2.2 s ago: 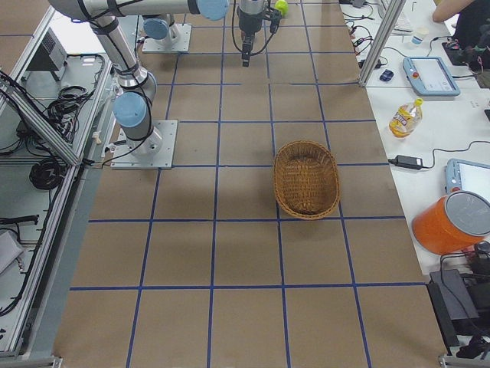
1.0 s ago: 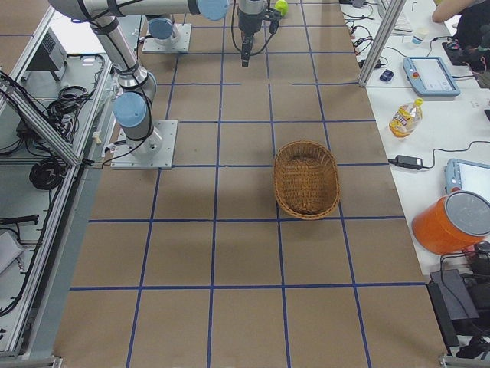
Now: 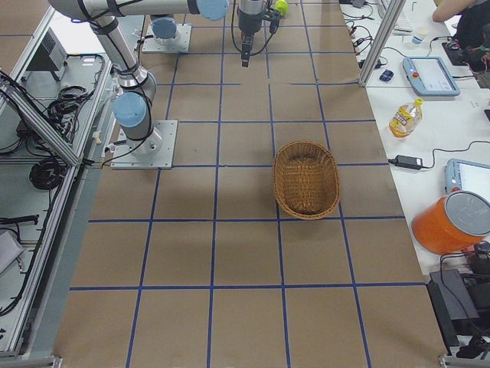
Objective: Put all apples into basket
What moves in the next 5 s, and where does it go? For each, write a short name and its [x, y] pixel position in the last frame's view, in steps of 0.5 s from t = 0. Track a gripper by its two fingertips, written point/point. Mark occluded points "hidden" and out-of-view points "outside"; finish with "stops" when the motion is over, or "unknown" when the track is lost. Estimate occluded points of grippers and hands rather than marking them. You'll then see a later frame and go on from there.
red-yellow apple: hidden hidden hidden hidden hidden [262, 50] [270, 70] [272, 77] [273, 83] stops
robot's left gripper: [247, 18]/[247, 27] [245, 20]/[246, 30] [248, 25]/[249, 34] [248, 29]/[249, 38] [253, 31]/[256, 38] [263, 45]/[266, 51] [270, 66]/[275, 71] [271, 72]/[277, 80] [277, 46]/[280, 56] [258, 17]/[259, 27] [248, 1]/[246, 9]
robot's right gripper: [249, 52]/[245, 67] [249, 52]/[245, 67] [249, 52]/[245, 67] [248, 52]/[245, 67] [248, 52]/[245, 67] [248, 52]/[245, 67] [249, 54]/[247, 69] [250, 59]/[249, 75] [266, 67]/[263, 82] [278, 63]/[274, 78] [279, 66]/[275, 80]

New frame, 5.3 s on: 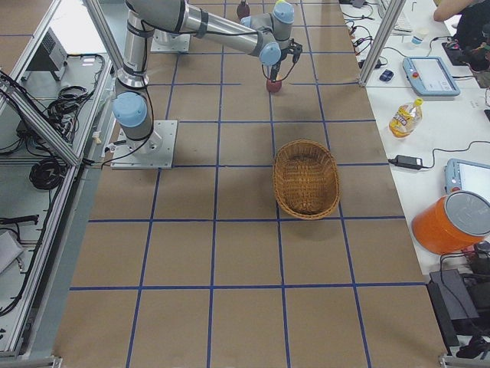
red-yellow apple: [273, 83] [273, 83] [273, 83] [273, 83] [277, 80] [285, 91] [299, 126] [303, 156] [306, 186] [308, 199] [307, 201]
dark red apple: [243, 11] [243, 11] [243, 11] [243, 11] [243, 11] [245, 13] [251, 20] [257, 38] [264, 57] [267, 67] [267, 71]
robot's left gripper: outside/[243, 6] outside/[241, 3] outside/[241, 2] [244, 1]/[243, 7] [244, 7]/[244, 13] [244, 6]/[244, 10] [250, 17]/[253, 21] [254, 39]/[257, 44] [263, 55]/[265, 61] [266, 63]/[269, 69] [266, 68]/[270, 75]
robot's right gripper: [277, 70]/[273, 83] [277, 72]/[273, 85] [275, 75]/[272, 88] [277, 77]/[274, 90] [278, 77]/[275, 87] [294, 80]/[289, 91] [303, 120]/[302, 134] [309, 159]/[311, 175] [310, 186]/[314, 202] [308, 190]/[313, 210] [302, 170]/[306, 190]

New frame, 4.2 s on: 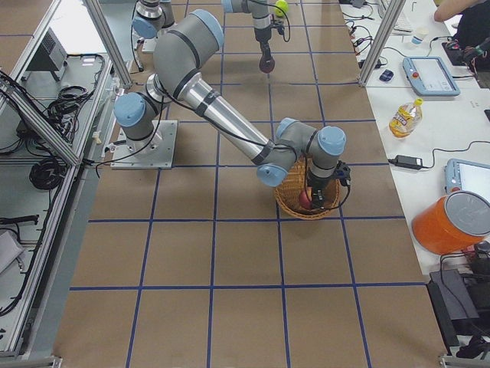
dark red apple: [266, 64] [267, 68] [268, 72] [268, 75] [268, 75] [268, 75] [268, 75] [268, 75] [271, 73] [273, 72] [281, 85]
robot's left gripper: [265, 59]/[268, 66] [267, 66]/[270, 73] [271, 58]/[274, 67] [278, 6]/[278, 17] outside/[275, 1] outside/[276, 3] [284, 2]/[280, 11] outside/[283, 7] [283, 19]/[284, 26] [281, 27]/[282, 35] [283, 37]/[287, 43]
robot's right gripper: [309, 191]/[313, 208] [306, 186]/[311, 206] [301, 147]/[304, 167] [295, 94]/[295, 109] [285, 66]/[281, 79] [277, 58]/[272, 70] [274, 61]/[270, 72] [273, 67]/[268, 78] [270, 71]/[266, 82] [272, 71]/[268, 81] [284, 78]/[279, 89]

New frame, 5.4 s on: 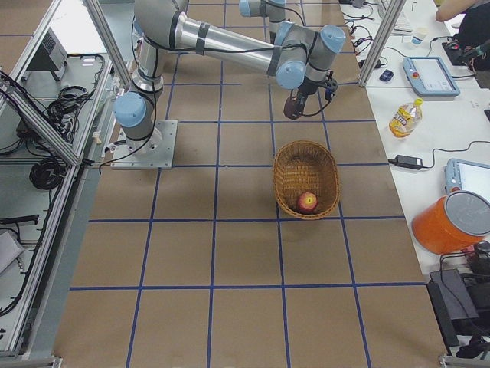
dark red apple: [293, 109] [298, 132] [302, 156] [305, 174] [305, 178] stops
robot's left gripper: [279, 64]/[282, 70] [263, 75]/[265, 83] [268, 56]/[270, 66] [259, 16]/[258, 27] outside outside outside outside stops
robot's right gripper: [295, 105]/[292, 118] [305, 139]/[306, 153] [306, 164]/[307, 180] [304, 172]/[305, 187] [301, 168]/[303, 186] [298, 126]/[298, 143] [288, 77]/[285, 91] [281, 65]/[278, 77] [281, 64]/[276, 75] [280, 68]/[272, 77] [279, 73]/[269, 83]

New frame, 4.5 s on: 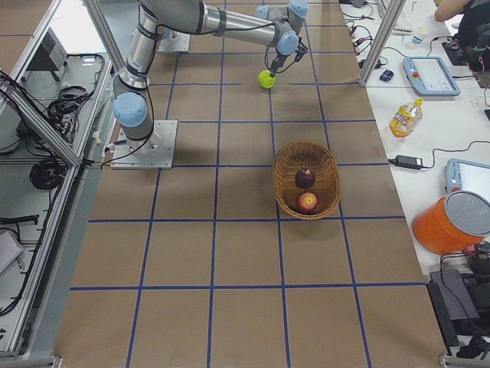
green apple: [266, 79] [266, 79] [266, 79] [264, 79] [263, 78] [269, 74] [278, 86] [287, 109] [296, 133] [300, 148] [301, 156]
robot's right gripper: [280, 67]/[272, 77] [279, 73]/[269, 83] [277, 73]/[267, 83] [271, 79]/[261, 87] [269, 78]/[260, 87] [274, 74]/[264, 83] [287, 76]/[278, 87] [297, 107]/[292, 121] [303, 132]/[300, 146] [308, 145]/[306, 159] [308, 148]/[307, 163]

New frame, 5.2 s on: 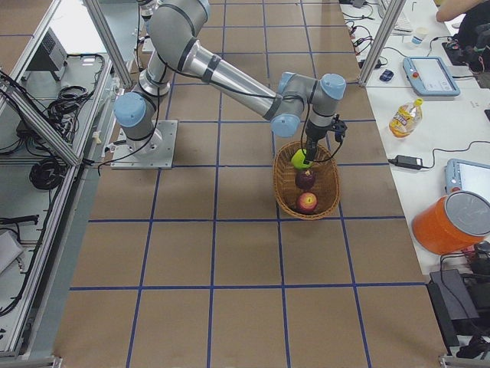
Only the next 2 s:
robot's right gripper: [307, 148]/[306, 164] [302, 131]/[301, 147] [284, 82]/[284, 97] [261, 51]/[261, 66] [254, 45]/[252, 60]

